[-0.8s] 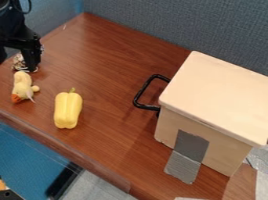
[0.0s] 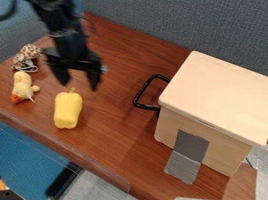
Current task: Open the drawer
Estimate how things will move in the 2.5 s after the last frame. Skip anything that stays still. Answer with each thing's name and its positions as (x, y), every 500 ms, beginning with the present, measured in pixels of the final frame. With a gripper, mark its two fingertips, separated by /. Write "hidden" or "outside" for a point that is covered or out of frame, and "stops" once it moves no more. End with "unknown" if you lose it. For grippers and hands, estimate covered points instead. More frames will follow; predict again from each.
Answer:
wooden drawer with red front and black handle: (200, 114) (200, 114) (200, 114) (190, 109) (172, 100) (154, 92)
black robot gripper: (64, 85)/(94, 91) (88, 91)/(117, 96) (113, 96)/(141, 102) (116, 95)/(140, 100) (105, 88)/(122, 91) (94, 81)/(105, 83)

